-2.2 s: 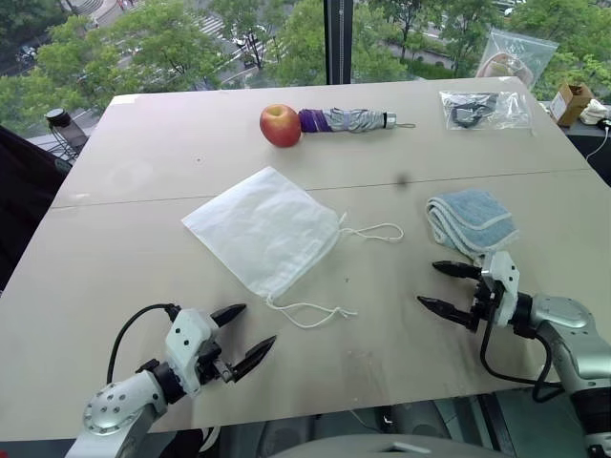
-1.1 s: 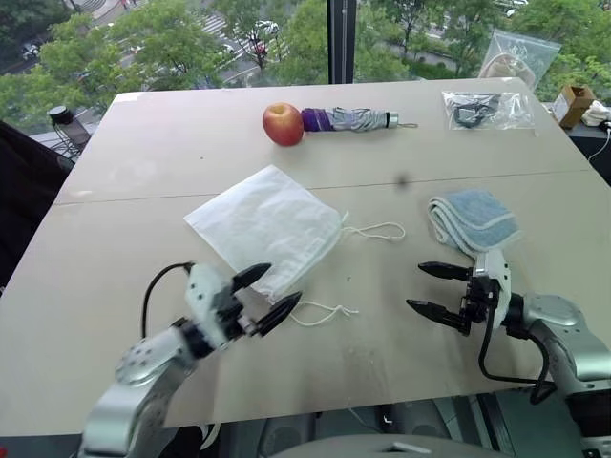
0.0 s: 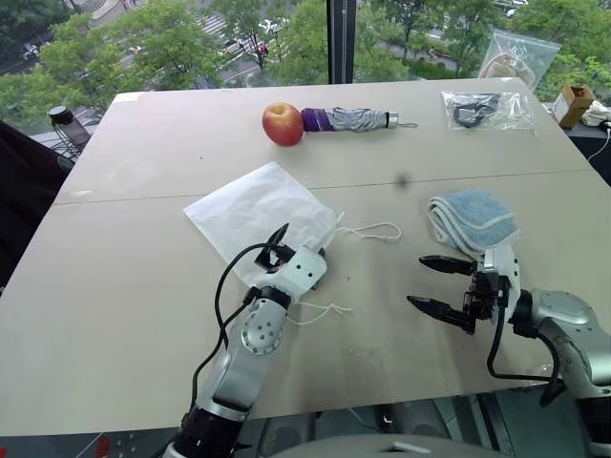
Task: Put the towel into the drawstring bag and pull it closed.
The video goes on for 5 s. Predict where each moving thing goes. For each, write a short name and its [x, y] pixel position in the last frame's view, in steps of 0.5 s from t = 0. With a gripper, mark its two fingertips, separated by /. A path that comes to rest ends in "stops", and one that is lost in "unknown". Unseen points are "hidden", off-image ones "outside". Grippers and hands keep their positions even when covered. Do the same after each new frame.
white drawstring bag: [263, 226] [255, 218] [246, 208] [252, 200] [248, 192] [242, 193] [245, 197] [271, 208] [284, 190] [304, 143] [324, 146]
light blue towel: [473, 222] [473, 222] [473, 222] [473, 222] [472, 221] [468, 223] [441, 225] [349, 229] [314, 231] [328, 204] [349, 187]
left gripper: [288, 223]/[323, 248] [281, 222]/[303, 237] [275, 221]/[281, 226] [276, 211]/[280, 215] [267, 186]/[271, 190] [261, 186]/[265, 189] [266, 193]/[269, 195] [297, 198]/[298, 201] [316, 202]/[317, 206] [329, 208]/[330, 212] [335, 195]/[335, 199]
right gripper: [418, 259]/[407, 298] [419, 257]/[406, 295] [419, 255]/[405, 293] [457, 202]/[426, 231] [468, 202]/[450, 223] [466, 215]/[458, 226] [442, 222]/[439, 227] [355, 225]/[354, 231] [320, 232]/[318, 237] [335, 204]/[333, 209] [360, 174]/[356, 180]

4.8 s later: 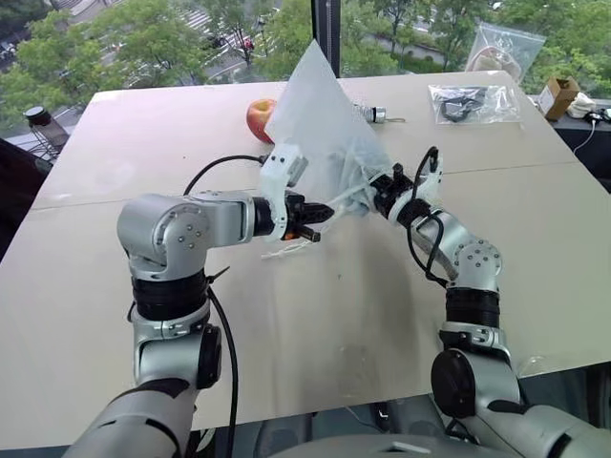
white drawstring bag: [323, 135] [326, 162] [325, 174] [325, 177] [325, 177] [325, 177] [327, 178] [328, 178] [353, 173] [391, 165] [430, 156]
light blue towel: [354, 178] [342, 200] [334, 208] [332, 211] [332, 211] [330, 212] [335, 212] [336, 212] [355, 200] [383, 182] [412, 164]
left gripper: [333, 209]/[334, 213] [337, 175]/[337, 179] [332, 171]/[332, 175] [331, 175]/[332, 177] [331, 171]/[332, 174] [314, 156]/[331, 167] [285, 260]/[300, 276] [303, 245]/[317, 258] [290, 196]/[303, 206] [259, 126]/[267, 132] [227, 56]/[232, 59]
right gripper: [371, 177]/[368, 182] [344, 170]/[337, 177] [360, 189]/[341, 199] [392, 208]/[370, 231] [378, 198]/[375, 200] [382, 180]/[379, 183] [380, 178]/[377, 181] [381, 179]/[378, 182] [397, 142]/[394, 145] [425, 78]/[420, 81] [453, 15]/[446, 18]

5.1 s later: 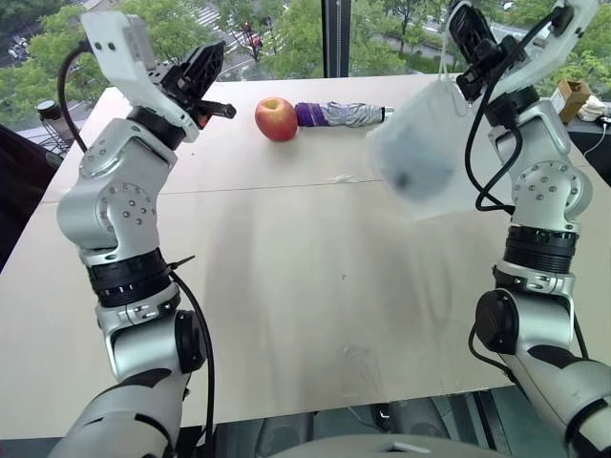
white drawstring bag: [437, 155] [449, 150] [416, 161] [412, 165] [411, 167] [420, 164] [443, 157] [427, 168] [429, 171] [421, 165] [379, 134]
light blue towel: [417, 160] [423, 143] [383, 161] [380, 168] [379, 170] [387, 166] [409, 156] [396, 167] [397, 169] [390, 164] [349, 142]
left gripper: [221, 42]/[225, 44] [264, 123]/[268, 127] [321, 163]/[332, 173] [338, 158]/[348, 170] [330, 147]/[337, 156] [316, 143]/[326, 145] [303, 140]/[324, 140] [344, 152]/[365, 164] [350, 150]/[362, 156] [341, 142]/[346, 144] [295, 113]/[300, 114]
right gripper: [458, 2]/[452, 5] [453, 0]/[447, 4] [426, 9]/[419, 13] [422, 21]/[415, 25] [422, 27]/[414, 31] [435, 24]/[427, 28] [455, 11]/[448, 15] [431, 30]/[423, 34] [437, 35]/[430, 38] [443, 36]/[435, 39] [447, 36]/[438, 40]

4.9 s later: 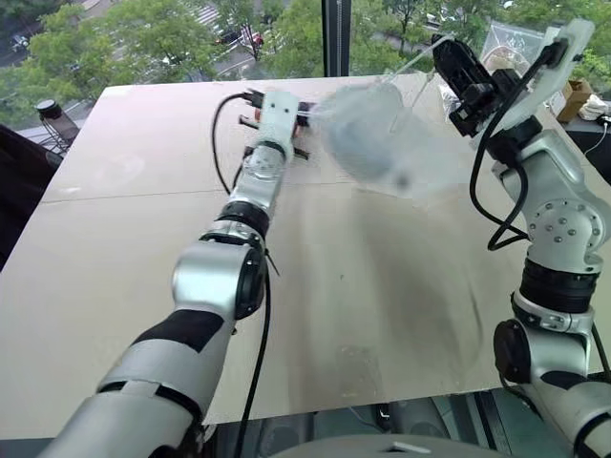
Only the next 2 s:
white drawstring bag: [392, 140] [326, 109] [284, 88] [324, 146] [322, 160]
light blue towel: [359, 145] [309, 130] [285, 129] [320, 160] [321, 175]
left gripper: [295, 113]/[300, 114] outside outside [111, 136]/[116, 136] [243, 131]/[268, 136]
right gripper: [447, 36]/[438, 40] outside outside [496, 94]/[493, 97] [390, 162]/[368, 180]

